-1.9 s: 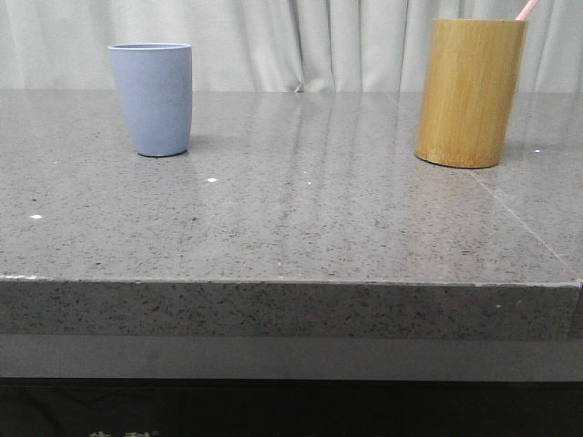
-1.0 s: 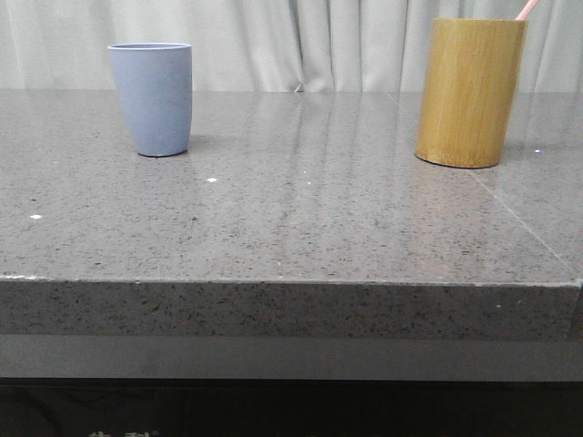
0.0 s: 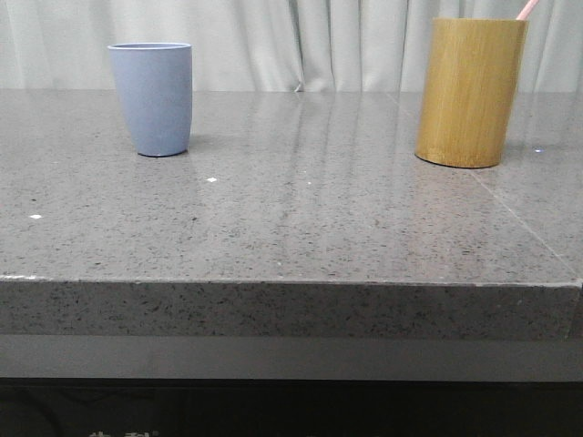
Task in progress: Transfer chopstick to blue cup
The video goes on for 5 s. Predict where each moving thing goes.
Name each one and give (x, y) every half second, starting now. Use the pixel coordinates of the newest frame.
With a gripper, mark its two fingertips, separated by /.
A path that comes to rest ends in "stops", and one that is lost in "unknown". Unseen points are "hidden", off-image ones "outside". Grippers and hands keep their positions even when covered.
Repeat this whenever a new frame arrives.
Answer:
blue cup: (155, 98) (155, 98) (155, 98) (155, 98) (155, 98) (157, 95) (191, 70) (273, 78) (303, 101) stops
left gripper: outside outside outside (30, 4)/(110, 0) (75, 39)/(145, 39) (103, 57)/(139, 57) (147, 41)/(160, 39) (230, 50)/(244, 48) (259, 70)/(279, 68) (254, 69)/(293, 68) outside

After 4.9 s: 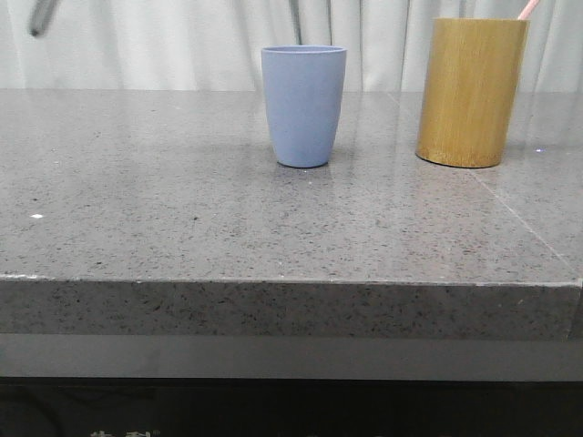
pink chopstick: (493, 60) (493, 60) (493, 60) (493, 60) (501, 54) hidden hidden (319, 38) (325, 51) (329, 60) (329, 60)

